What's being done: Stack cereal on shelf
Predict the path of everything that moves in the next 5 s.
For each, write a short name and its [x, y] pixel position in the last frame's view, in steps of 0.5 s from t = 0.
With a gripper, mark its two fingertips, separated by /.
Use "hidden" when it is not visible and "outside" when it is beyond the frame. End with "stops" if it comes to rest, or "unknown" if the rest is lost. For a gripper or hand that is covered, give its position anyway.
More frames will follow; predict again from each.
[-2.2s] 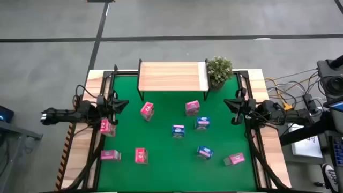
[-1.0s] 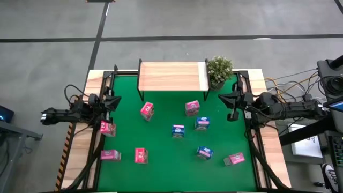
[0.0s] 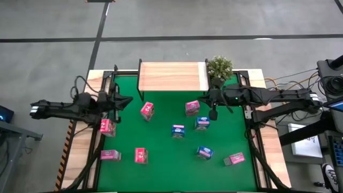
blue cereal box: [178, 131] [178, 131] [178, 131] [178, 131] [178, 131] [178, 131] [178, 131] [175, 126] [172, 120] [169, 94] [167, 75]
robot's left gripper: [135, 99]/[135, 99] [138, 105]/[138, 105] [138, 106]/[138, 106] [139, 105]/[139, 105] stops
robot's right gripper: [196, 99]/[196, 99] [191, 103]/[191, 103] [189, 104]/[189, 104] [185, 109]/[186, 104] [175, 126]/[176, 115] [179, 134]/[180, 124] [180, 136]/[181, 127] [180, 134]/[181, 129] [178, 128]/[178, 122] [171, 94]/[172, 88] [171, 75]/[172, 69]

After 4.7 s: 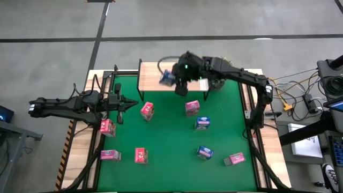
blue cereal box: [168, 78] [166, 73] [166, 72] [165, 72] [166, 72] [167, 72] [167, 71] [167, 71] [162, 68] [156, 65] [155, 64]
robot's right gripper: [172, 80]/[173, 74] [170, 76]/[171, 70] [168, 74]/[170, 68] [168, 74]/[170, 68] [168, 75]/[170, 69] [167, 75]/[171, 67] [169, 70]/[172, 63] [175, 81]/[175, 80] [168, 71]/[168, 71] [163, 65]/[163, 65] [164, 71]/[164, 71]

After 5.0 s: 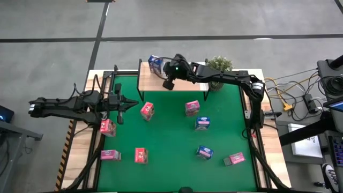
robot's right gripper: [164, 71]/[164, 71] [156, 72]/[156, 72] [159, 69]/[159, 69] [167, 68]/[167, 68] [162, 64]/[162, 64] [161, 63]/[161, 63] [155, 74]/[155, 74] [151, 72]/[151, 72] [153, 69]/[153, 69] [157, 76]/[157, 76] [159, 96]/[159, 96]

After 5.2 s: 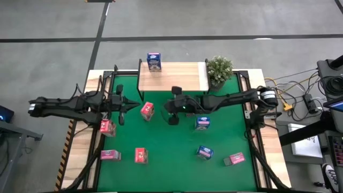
pink cereal box: [147, 111] [147, 111] [147, 111] [147, 111] [147, 111] [147, 111] hidden hidden hidden hidden [173, 88]
robot's left gripper: [141, 104]/[141, 104] [146, 108]/[146, 108] [147, 109]/[147, 109] [142, 114]/[142, 114] [144, 117]/[147, 120] [143, 109]/[149, 115] [143, 106]/[149, 112] [144, 107]/[149, 113] [145, 108]/[149, 112] [154, 109]/[156, 114] [170, 79]/[171, 85]
robot's right gripper: [162, 105]/[162, 105] [175, 106]/[175, 105] [191, 100]/[191, 100] [194, 100]/[194, 100] stops

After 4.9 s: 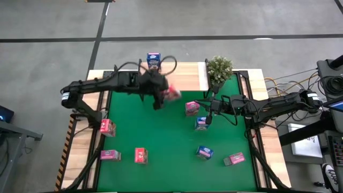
pink cereal box: [171, 94] [177, 72] [180, 71] [180, 70] [180, 70] [183, 69] [187, 67] stops
robot's left gripper: [167, 86]/[169, 92] [173, 66]/[174, 71] [175, 67]/[177, 73] [176, 63]/[178, 71] [171, 72]/[172, 79] [173, 74]/[173, 76] [177, 68]/[177, 69] [185, 77]/[185, 78] [184, 69]/[185, 71] [175, 70]/[175, 71] [179, 64]/[180, 65]

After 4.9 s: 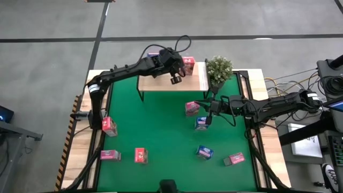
robot's left gripper: [178, 64]/[179, 65] [182, 67]/[183, 68] [183, 69]/[183, 71] [189, 69]/[190, 70] [187, 67]/[188, 68] [188, 68]/[189, 69] [188, 66]/[189, 67] [191, 67]/[192, 68] [193, 69]/[194, 70] [194, 66]/[194, 67] [195, 64]/[195, 66]
robot's right gripper: [194, 101]/[194, 101] [194, 101]/[194, 101] [194, 101]/[194, 101] [194, 101]/[194, 101] [194, 101]/[194, 101] [194, 101]/[194, 101] [194, 101]/[194, 101] [194, 100]/[194, 100] [202, 95]/[202, 95] stops

